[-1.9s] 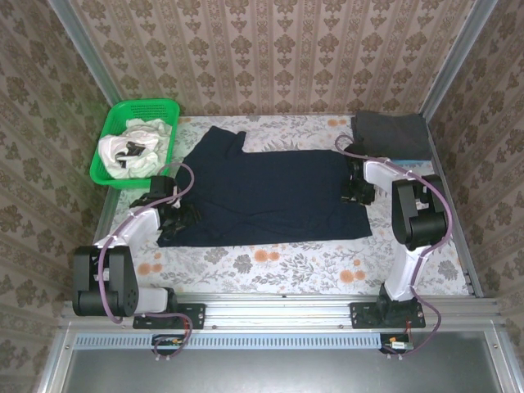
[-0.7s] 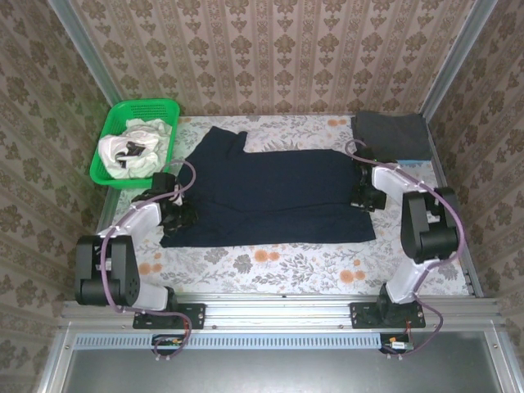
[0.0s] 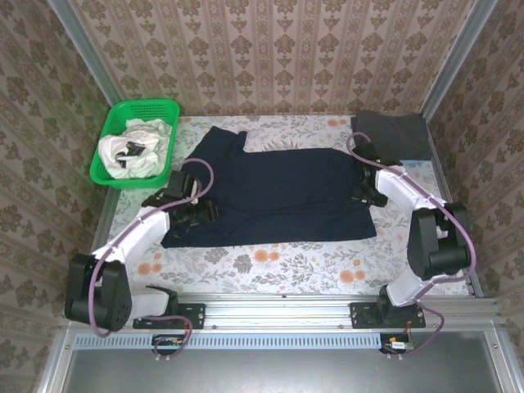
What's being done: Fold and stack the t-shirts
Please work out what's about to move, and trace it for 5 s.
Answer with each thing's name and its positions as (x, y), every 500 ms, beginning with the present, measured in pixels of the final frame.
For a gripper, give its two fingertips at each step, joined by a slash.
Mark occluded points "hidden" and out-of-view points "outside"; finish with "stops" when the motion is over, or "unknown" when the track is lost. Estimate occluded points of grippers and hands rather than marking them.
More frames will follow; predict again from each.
robot's left gripper: (198, 217)/(212, 214) (202, 234)/(215, 230) (200, 224)/(213, 221) (206, 212)/(206, 212) (216, 182)/(219, 182) (198, 171)/(214, 169) (174, 236)/(184, 230) (175, 231)/(175, 231) (175, 231)/(176, 231) (169, 235)/(170, 234) (169, 237)/(171, 236)
robot's right gripper: (362, 199)/(376, 201) (357, 203)/(372, 206) (354, 204)/(369, 208) (353, 206)/(369, 210) (347, 208)/(363, 211) (268, 217)/(286, 210) (230, 212)/(245, 196) (235, 200)/(236, 199) (253, 183)/(265, 178) (286, 217)/(303, 212) (317, 231)/(343, 233)

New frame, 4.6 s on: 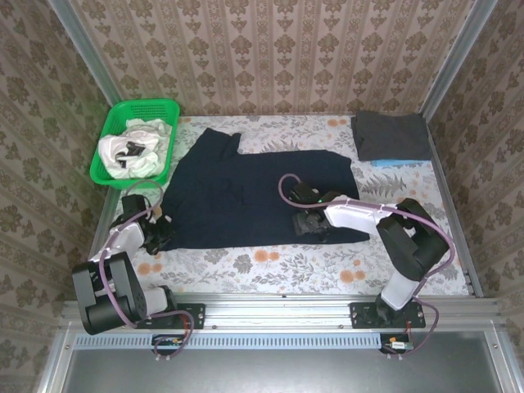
robot's left gripper: (169, 236)/(170, 235) (168, 238)/(171, 235) (182, 158)/(199, 153) (198, 133)/(213, 130) (203, 136)/(211, 133) (208, 137)/(208, 136) (197, 103)/(197, 103) (202, 113)/(202, 113) (199, 113)/(199, 113) (199, 112)/(200, 112) (182, 166)/(183, 166)
robot's right gripper: (302, 226)/(323, 222) (317, 234)/(344, 236) (321, 171)/(349, 176) (329, 153)/(352, 157) (330, 159)/(353, 163) (333, 162)/(351, 166) (332, 158)/(349, 162) (333, 149)/(352, 153) (329, 156)/(348, 159) (338, 155)/(342, 155) (351, 175)/(355, 175)

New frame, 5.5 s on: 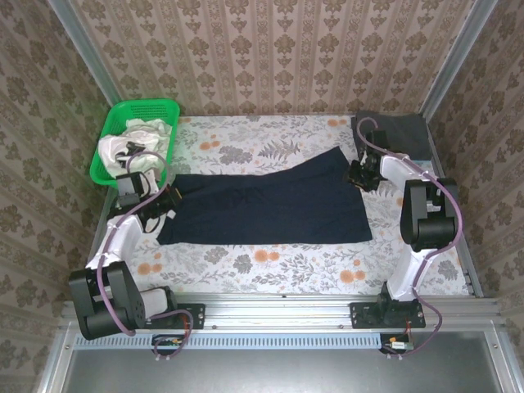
robot's left gripper: (177, 195)/(178, 195) (178, 196)/(178, 196) (178, 196)/(178, 196) (178, 193)/(178, 193) (172, 141)/(172, 141) (175, 193)/(175, 193) (174, 203)/(174, 203) (171, 208)/(171, 208) (174, 217)/(174, 217) (172, 226)/(177, 221) (170, 209)/(181, 201)
robot's right gripper: (347, 180)/(356, 184) (332, 144)/(342, 148) (333, 148)/(340, 150) (337, 150)/(338, 150) (353, 132)/(353, 133) (363, 176)/(363, 176) (360, 187)/(361, 188) (360, 191)/(361, 191) (360, 192)/(366, 196) (330, 184)/(338, 187) (335, 193)/(349, 198)

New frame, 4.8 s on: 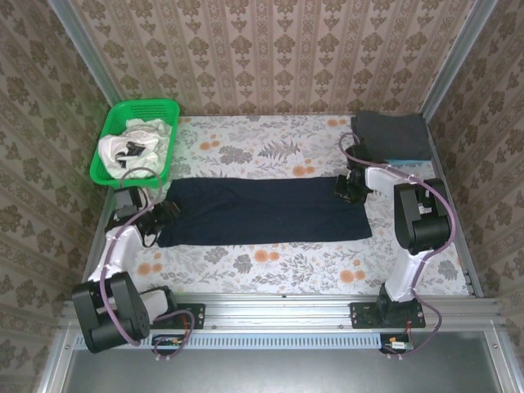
navy t-shirt: (266, 210) (271, 210) (275, 210) (277, 210) (277, 210) (277, 211) (277, 211) (277, 211) (276, 210) (275, 211) (277, 204)
robot's left gripper: (165, 218)/(175, 211) (174, 187)/(188, 181) (215, 210)/(226, 211) (219, 201)/(234, 203) (225, 193)/(236, 195) (230, 195)/(230, 195) (235, 231)/(239, 232) (216, 215)/(228, 213) (207, 224)/(219, 221) (217, 198)/(231, 196) (236, 164)/(248, 162)
robot's right gripper: (336, 195)/(346, 198) (335, 193)/(350, 198) (342, 191)/(358, 198) (342, 192)/(358, 199) (341, 191)/(358, 199) (341, 192)/(358, 199) (341, 194)/(358, 202) (328, 192)/(348, 197) (338, 181)/(357, 187) (340, 192)/(359, 198) (328, 209)/(349, 216)

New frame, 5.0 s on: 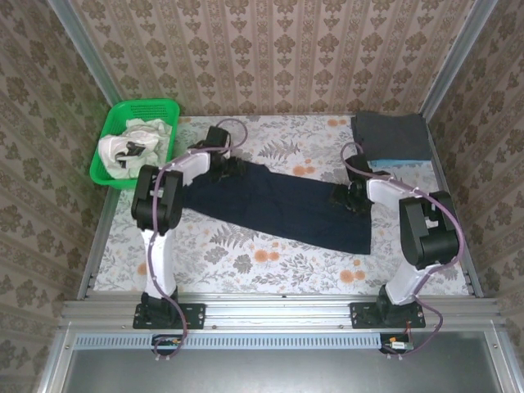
navy t-shirt: (277, 204) (275, 205) (272, 206) (270, 207) (270, 207) (270, 207) (270, 207) (270, 208) (269, 208) (266, 205) (264, 205)
robot's left gripper: (229, 174)/(241, 172) (246, 149)/(261, 149) (243, 162)/(258, 160) (264, 142)/(277, 140) (250, 147)/(270, 146) (239, 245)/(259, 249) (253, 270)/(269, 277) (247, 277)/(258, 281) (248, 279)/(254, 282) (239, 274)/(239, 274) (229, 275)/(230, 275)
robot's right gripper: (333, 202)/(353, 210) (324, 222)/(347, 226) (320, 227)/(340, 228) (287, 248)/(308, 248) (285, 251)/(303, 248) (295, 254)/(297, 254) (300, 255)/(308, 254) (303, 260)/(317, 258) (305, 262)/(318, 260) (307, 260)/(312, 260) (306, 259)/(307, 259)

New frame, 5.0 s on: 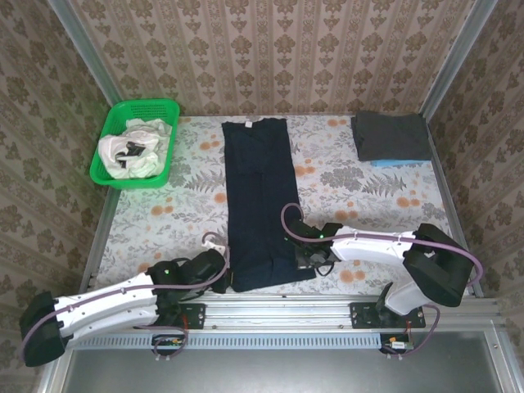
navy t-shirt: (264, 205) (264, 206) (264, 206) (264, 206) (264, 206) (264, 206) (263, 197) (262, 187) (261, 178) (261, 174) (261, 174)
robot's left gripper: (227, 275)/(229, 275) (221, 276)/(235, 279) (225, 288)/(228, 289) (222, 288)/(235, 289) (223, 288)/(233, 289) (225, 287)/(230, 287) (237, 278)/(237, 278) (229, 246)/(229, 246) (228, 201)/(228, 201) (231, 187)/(231, 187) (223, 177)/(230, 174)
robot's right gripper: (306, 259)/(307, 259) (295, 267)/(305, 265) (301, 277)/(313, 275) (306, 279)/(324, 277) (302, 278)/(316, 277) (306, 278)/(313, 277) (310, 276)/(312, 276) (304, 234)/(305, 234) (294, 191)/(294, 191) (290, 176)/(293, 176) (290, 170)/(302, 171)

